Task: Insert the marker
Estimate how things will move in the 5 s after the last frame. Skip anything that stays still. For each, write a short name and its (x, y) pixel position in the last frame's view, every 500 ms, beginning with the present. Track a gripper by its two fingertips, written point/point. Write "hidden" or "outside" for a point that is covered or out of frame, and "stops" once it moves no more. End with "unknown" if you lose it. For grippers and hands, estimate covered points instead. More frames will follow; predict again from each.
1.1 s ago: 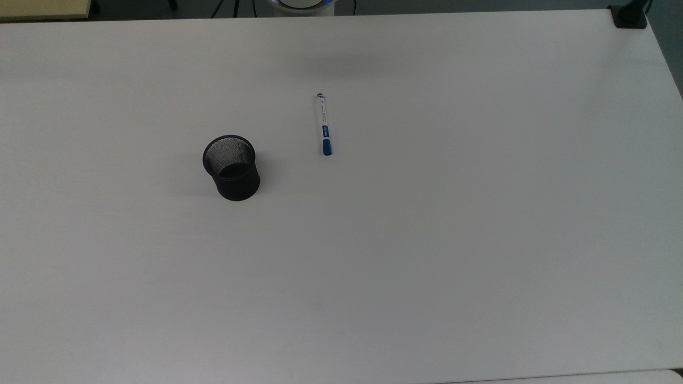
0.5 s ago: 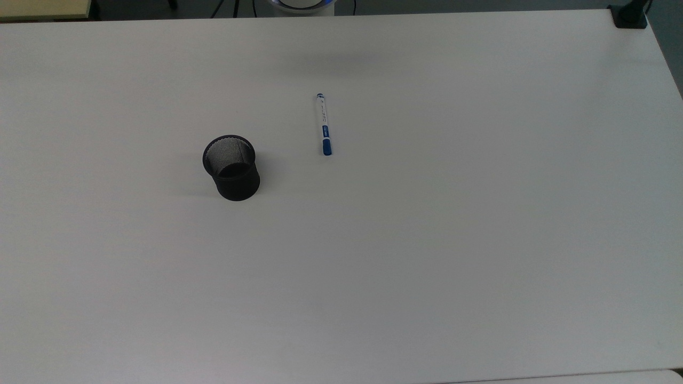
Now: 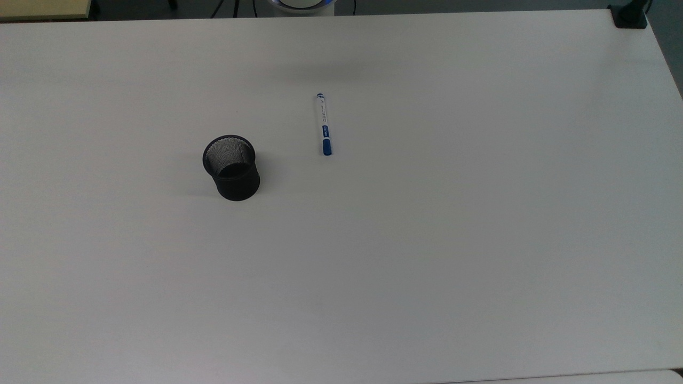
blue and white marker: (323, 125) (323, 125) (323, 125) (323, 125) (323, 125) (323, 125) (323, 125) (325, 125) (313, 122) (271, 113) (208, 134)
gripper: outside outside (214, 8)/(275, 5) (268, 77)/(321, 70) (302, 103)/(341, 95) (313, 124)/(346, 117) (324, 138)/(349, 131) (332, 139)/(341, 137) (332, 144)/(340, 142) (266, 119)/(275, 118) (200, 137)/(210, 138)

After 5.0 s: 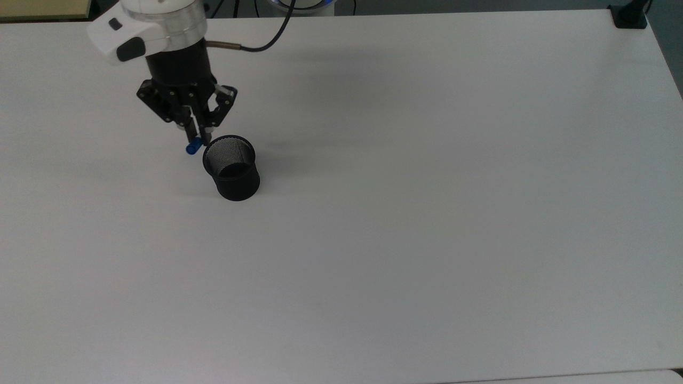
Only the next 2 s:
blue and white marker: (205, 134) (203, 156) (218, 169) (229, 170) (229, 170)
gripper: (198, 138)/(208, 139) (191, 167)/(201, 168) (208, 178)/(217, 179) (201, 164)/(238, 171) (199, 85)/(253, 91)

